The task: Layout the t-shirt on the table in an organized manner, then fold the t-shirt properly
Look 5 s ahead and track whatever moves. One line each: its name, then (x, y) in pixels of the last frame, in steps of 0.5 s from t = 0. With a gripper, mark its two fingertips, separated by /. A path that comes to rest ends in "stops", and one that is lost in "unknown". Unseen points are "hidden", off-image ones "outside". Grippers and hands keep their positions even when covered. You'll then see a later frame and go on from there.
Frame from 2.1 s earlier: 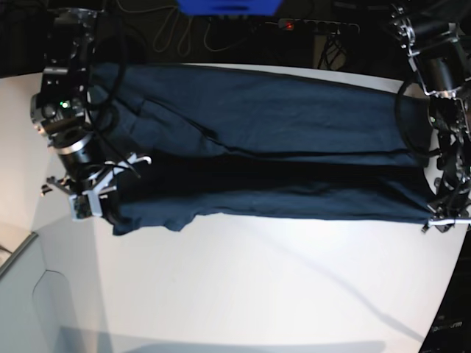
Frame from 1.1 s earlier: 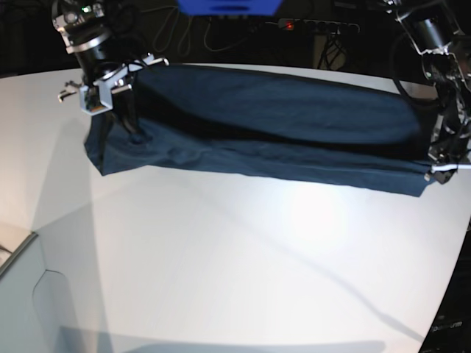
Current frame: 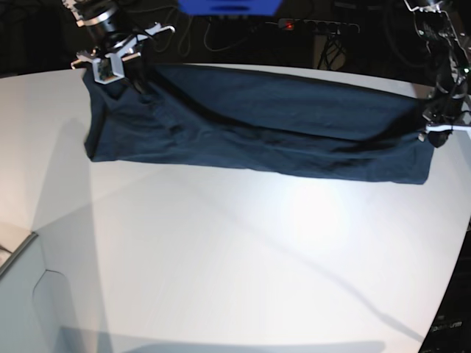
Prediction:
dark blue t-shirt: (249, 121) (249, 121) (249, 120) (249, 119) (249, 119) (249, 119) (249, 119) (242, 119) (230, 120) (213, 119) (206, 117)
robot's left gripper: (437, 144)/(436, 144) (439, 145)/(439, 146) (439, 146)/(439, 146) (447, 146)/(446, 146) (442, 130)/(435, 138) (447, 129)/(431, 145) (435, 126)/(419, 142) (423, 129)/(422, 130) (393, 167)/(391, 167) (256, 138)/(253, 137) (226, 125)/(223, 124)
robot's right gripper: (145, 89)/(143, 89) (134, 88)/(133, 89) (133, 80)/(131, 80) (137, 85)/(135, 85) stops

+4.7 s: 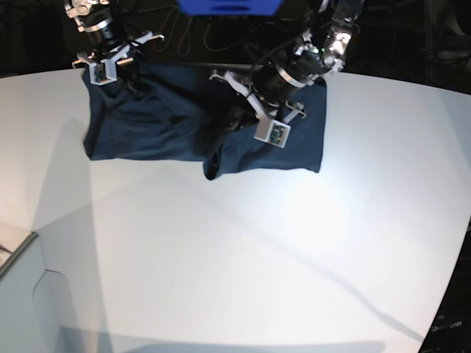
dark blue t-shirt: (207, 118) (206, 116) (206, 116) (206, 116) (206, 116) (209, 118) (210, 118) (231, 119) (254, 121) (264, 123) (268, 123)
robot's left gripper: (230, 126)/(227, 125) (220, 117)/(218, 116) (226, 129)/(196, 115) (322, 141)/(292, 134) (371, 150)/(341, 148) (373, 148)/(344, 147) (366, 127)/(339, 127) (361, 127)/(334, 128) (354, 126)/(327, 126) (351, 124)/(324, 125) (374, 114)/(347, 117)
robot's right gripper: (137, 88)/(136, 89) (137, 88)/(135, 89) (140, 99)/(121, 103) (116, 123)/(91, 123) (117, 117)/(93, 116) (122, 116)/(100, 115) (114, 122)/(111, 121) (141, 142)/(138, 142) (260, 130)/(256, 132) (296, 134)/(294, 137) (313, 131)/(311, 134)

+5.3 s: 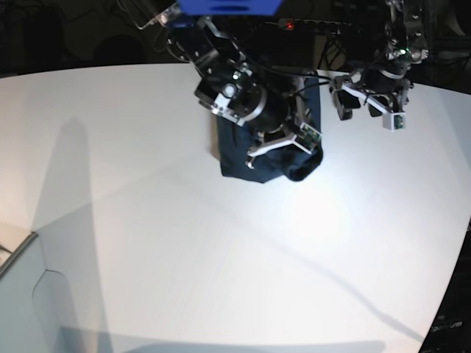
robot's left gripper: (371, 113)/(345, 116) (392, 110)/(366, 113) (416, 102)/(391, 108) (426, 103)/(401, 110) (439, 113)/(414, 120) (416, 128)/(390, 137) (357, 142)/(327, 144) (324, 166)/(293, 167) (373, 175)/(346, 181) (336, 130)/(308, 136) (345, 96)/(321, 102)
robot's right gripper: (315, 137)/(313, 140) (328, 126)/(311, 153) (271, 133)/(247, 155) (322, 69)/(309, 95) (320, 82)/(306, 112) (274, 142)/(251, 166) (220, 194)/(193, 212) (200, 201)/(173, 217) stops

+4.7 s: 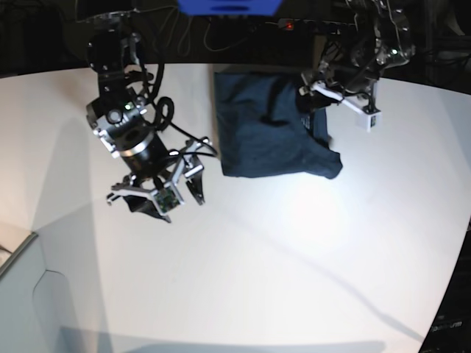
dark blue t-shirt: (274, 125) (275, 125) (275, 125) (258, 127) (239, 136) (211, 167) (207, 167) (203, 166) (201, 166) (201, 164) (200, 161)
robot's left gripper: (330, 101)/(305, 107) (347, 106)/(321, 111) (334, 124)/(310, 131) (314, 125)/(296, 130) (268, 146)/(264, 145) (221, 201)/(218, 197) (206, 201)/(202, 193) (209, 232)/(194, 202) (324, 277)/(289, 257) (431, 185)/(396, 185) (432, 175)/(398, 175)
robot's right gripper: (200, 201)/(173, 217) (200, 201)/(173, 217) (201, 200)/(174, 216) (201, 195)/(174, 211) (178, 188)/(151, 203) (101, 179)/(74, 185) (86, 167)/(60, 171) (92, 168)/(65, 172) (136, 173)/(128, 176) (179, 164)/(178, 164) (184, 136)/(183, 136)

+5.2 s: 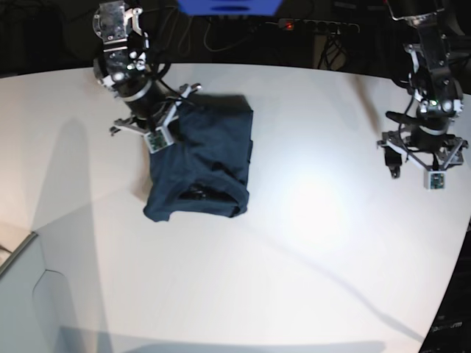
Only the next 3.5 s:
robot's left gripper: (432, 171)/(397, 172) (426, 143)/(393, 146) (428, 86)/(398, 94) (403, 67)/(402, 67) (392, 34)/(392, 34) (343, 11)/(343, 11) (317, 9)/(316, 9) unknown
robot's right gripper: (173, 143)/(172, 143) (224, 146)/(223, 146) (228, 128)/(227, 128) (154, 74)/(153, 74) (161, 35)/(160, 36) (176, 14)/(175, 14) (169, 12)/(168, 12) unknown

